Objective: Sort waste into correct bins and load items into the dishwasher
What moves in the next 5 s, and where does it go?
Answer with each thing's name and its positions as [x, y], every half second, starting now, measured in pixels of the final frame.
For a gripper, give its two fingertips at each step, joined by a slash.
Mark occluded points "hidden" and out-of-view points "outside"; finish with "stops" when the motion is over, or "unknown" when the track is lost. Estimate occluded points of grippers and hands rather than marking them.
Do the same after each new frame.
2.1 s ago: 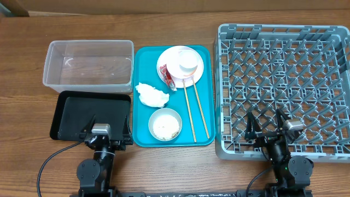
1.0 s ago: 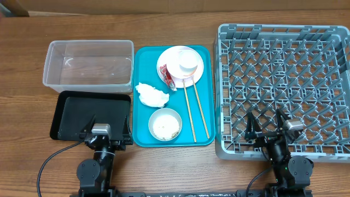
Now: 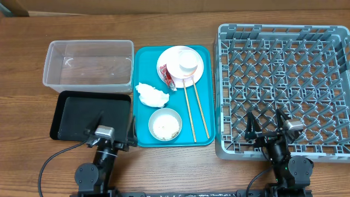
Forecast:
robot's left gripper: [104, 110]/[133, 116] [113, 114]/[141, 125] [125, 102]/[148, 105] [130, 101]/[144, 98] [140, 113]/[152, 112] [141, 118]/[153, 117] [141, 114]/[154, 113] [146, 101]/[162, 99] [141, 100]/[153, 96] [146, 103]/[160, 99] [147, 103]/[156, 100]

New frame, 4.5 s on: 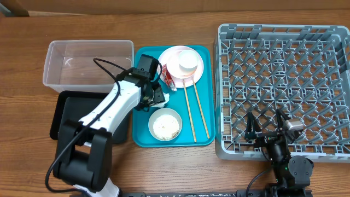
crumpled white napkin: [152, 95] [153, 94] [153, 93] [133, 78] [111, 63] [111, 72] [110, 76] stops
robot's left gripper: [146, 103]/[160, 99] [147, 103]/[156, 100] [154, 101]/[155, 101] [137, 59]/[137, 59] [109, 64]/[111, 64] [106, 71]/[124, 63] [147, 78]/[166, 75] [165, 87]/[185, 86] [162, 87]/[182, 87] [158, 85]/[180, 85] [157, 85]/[180, 85]

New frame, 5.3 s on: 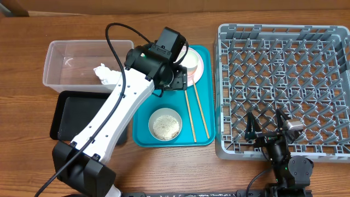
red wrapper: hidden hidden [168, 77] [165, 76] [117, 43] [95, 66] [90, 71] stops
robot's left gripper: [160, 83]/[182, 81] [167, 83]/[182, 81] [164, 84]/[171, 82] [163, 82]/[163, 82] [112, 58]/[112, 58] [83, 77]/[97, 70] [95, 76]/[113, 67] [148, 86]/[171, 85] [171, 105]/[195, 106] [169, 112]/[192, 113] [169, 110]/[192, 110]

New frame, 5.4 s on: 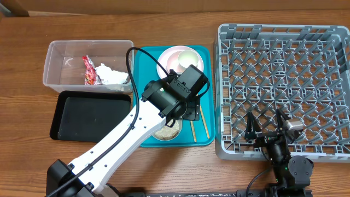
light grey bowl: [165, 124] [165, 124] [165, 124] [163, 123] [158, 121] [154, 119] [131, 115] [109, 111] [106, 107] [109, 103] [108, 103]
white rice: [166, 127] [166, 127] [166, 127] [163, 126] [159, 124] [154, 122] [130, 118] [106, 114] [101, 112] [103, 111] [102, 113]
robot's left gripper: [168, 109]/[192, 110] [172, 104]/[196, 105] [175, 115]/[184, 115] [177, 125]/[182, 125] [178, 128]/[182, 128] [172, 125]/[172, 125] [148, 108]/[148, 108] [117, 103]/[117, 103] [111, 97]/[111, 97] [114, 96]/[114, 96] [103, 94]/[103, 94]

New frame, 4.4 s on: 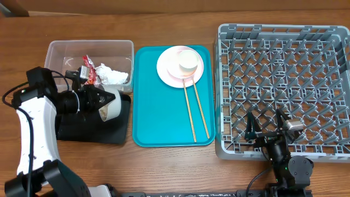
light grey bowl: [109, 103] [108, 103] [107, 102] [106, 102] [106, 102] [106, 102] [105, 102] [104, 102] [103, 103] [100, 104] [96, 105]
white rice: [103, 110] [102, 113] [100, 115] stops
robot's left gripper: [114, 96]/[114, 96] [103, 94]/[103, 94] [105, 95]/[105, 95] [103, 95]/[103, 95] [103, 95]/[103, 95] [103, 95]/[103, 95] [103, 95]/[103, 95] [103, 94]/[103, 94] [96, 95]/[96, 95] [93, 96]/[93, 96] [91, 97]/[91, 97]

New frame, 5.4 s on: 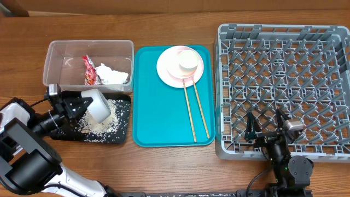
light grey bowl: [97, 106] [97, 105] [110, 88] [140, 96] [157, 109] [166, 117] [170, 120] stops
robot's left gripper: [92, 98]/[92, 98] [93, 99]/[93, 99] [110, 84]/[110, 84] [150, 97]/[150, 97] [185, 114]/[185, 114] [181, 120]/[186, 121] [177, 118]/[190, 120] [177, 107]/[189, 109] [172, 102]/[194, 104] stops

